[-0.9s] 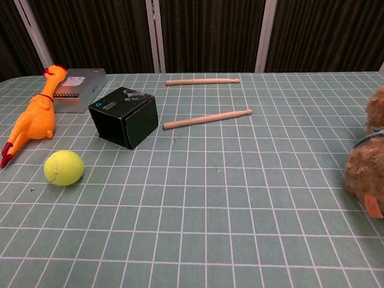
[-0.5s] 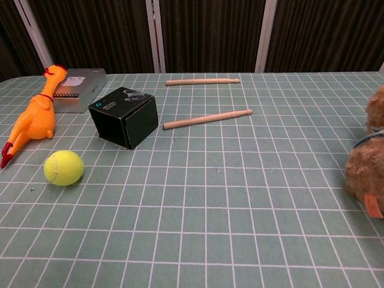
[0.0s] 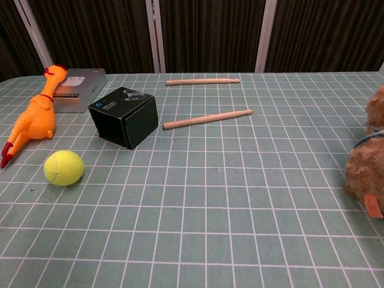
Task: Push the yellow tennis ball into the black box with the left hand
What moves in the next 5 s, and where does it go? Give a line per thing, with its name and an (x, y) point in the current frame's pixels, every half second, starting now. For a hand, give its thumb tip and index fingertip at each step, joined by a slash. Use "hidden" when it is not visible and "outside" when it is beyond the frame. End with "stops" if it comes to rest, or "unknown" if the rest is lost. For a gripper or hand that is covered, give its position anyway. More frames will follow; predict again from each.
yellow tennis ball: (64, 168) (64, 168) (64, 168) (74, 159) (84, 149) (85, 150) (90, 143) (105, 136) (121, 125) hidden hidden
left robot hand: outside (10, 231)/(11, 230) (34, 216)/(44, 212) (49, 202)/(64, 194) (62, 191)/(77, 182) (58, 185)/(74, 176) (70, 175)/(85, 166) (83, 167)/(96, 160) (83, 163)/(104, 148) (85, 158)/(112, 121) (56, 180)/(91, 129)

